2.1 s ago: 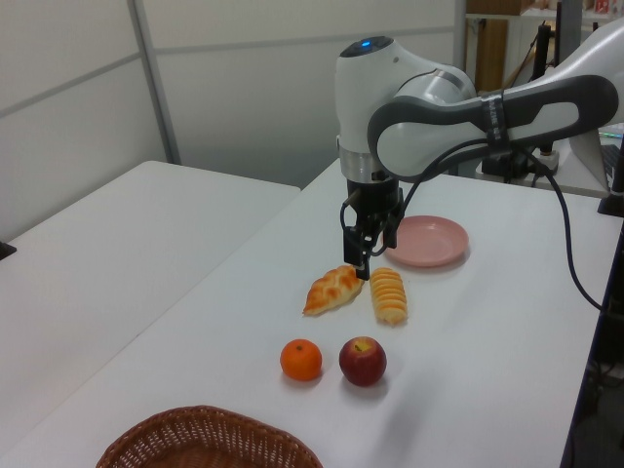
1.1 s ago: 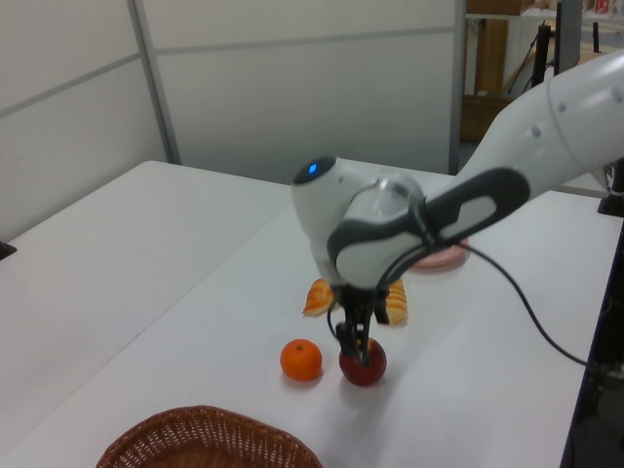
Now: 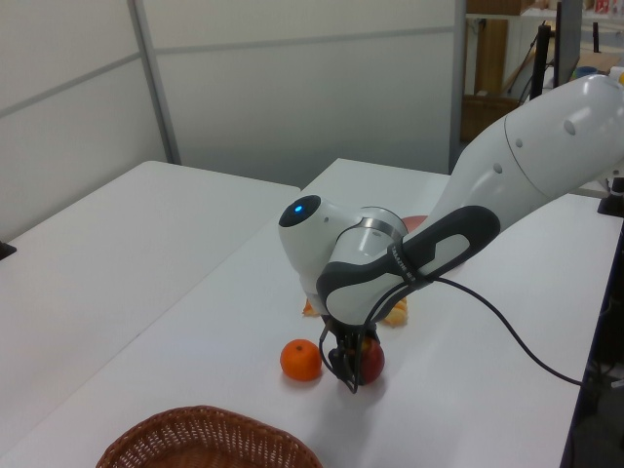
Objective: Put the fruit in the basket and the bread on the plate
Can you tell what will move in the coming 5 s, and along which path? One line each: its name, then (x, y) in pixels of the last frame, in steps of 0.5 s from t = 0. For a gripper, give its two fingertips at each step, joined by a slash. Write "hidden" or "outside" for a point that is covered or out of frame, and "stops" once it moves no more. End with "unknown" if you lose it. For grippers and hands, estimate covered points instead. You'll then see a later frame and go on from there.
red apple: (361, 361) (325, 357) (290, 386) (281, 452) (234, 463) (151, 462) hidden (225, 466) hidden hidden hidden
gripper: (374, 346)/(359, 382) (341, 340)/(322, 377) (304, 366)/(280, 409) (302, 447)/outside (301, 440)/outside (309, 362)/(274, 405) (338, 285)/(300, 311) (361, 262)/(317, 262) (352, 274)/(315, 260) (354, 301)/(318, 288) (341, 296)/(316, 286)

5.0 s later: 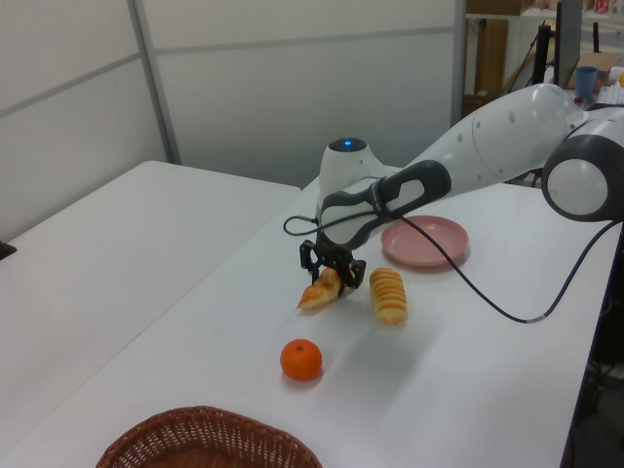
golden croissant: (329, 286) (325, 253) (388, 220) (402, 235) (403, 241) stops
gripper: (341, 296)/(316, 286) (330, 257)/(321, 252) (391, 227)/(382, 222) (407, 245)/(392, 239) (425, 232)/(388, 225) (384, 252)/(343, 253) (328, 300)/(289, 316) (322, 345)/(285, 370) (325, 350)/(289, 376) (323, 353)/(291, 377) (308, 349)/(278, 372)

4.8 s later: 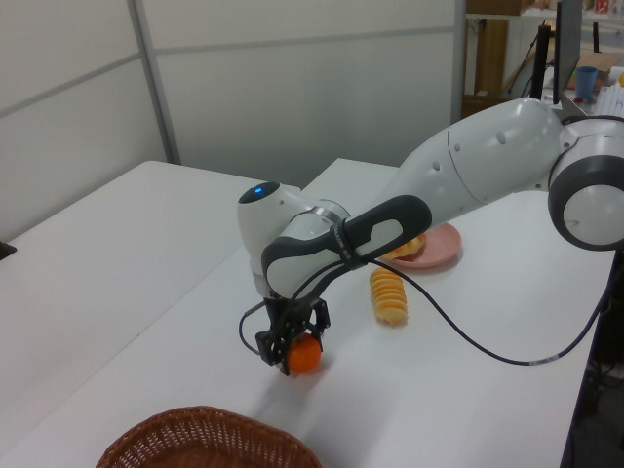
orange: (300, 354) (285, 369) (264, 443) (254, 466) hidden hidden hidden hidden hidden hidden hidden
ridged bread roll: (388, 295) (388, 295) (388, 295) (388, 295) (388, 295) (388, 295) (388, 295) (388, 295) (384, 289) (380, 264) (378, 246)
gripper: (317, 352)/(287, 373) (300, 363)/(270, 391) (281, 431)/outside (284, 455)/outside (302, 335)/(256, 359) (369, 274)/(327, 285) (401, 268)/(359, 272) (401, 296)/(360, 301) (395, 293)/(366, 297) (383, 260)/(372, 260) (384, 242)/(374, 242)

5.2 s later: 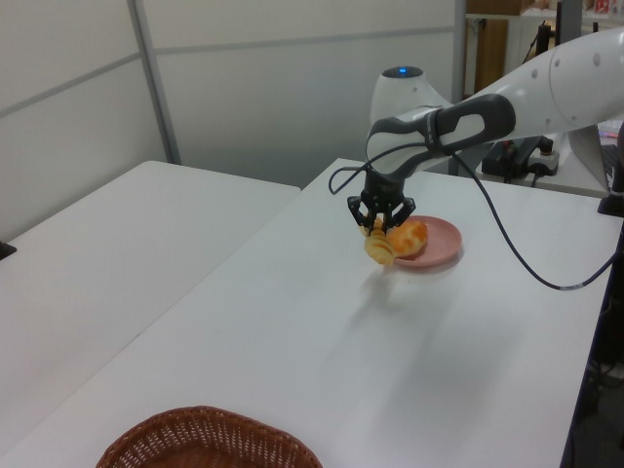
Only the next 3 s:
ridged bread roll: (377, 240) (406, 221) (424, 236) (420, 236) stops
gripper: (380, 239)/(369, 239) (410, 220)/(399, 220) (426, 245)/(414, 245) (440, 227)/(406, 224) (425, 216)/(385, 216) (376, 242)/(339, 258) (389, 212)/(366, 236)

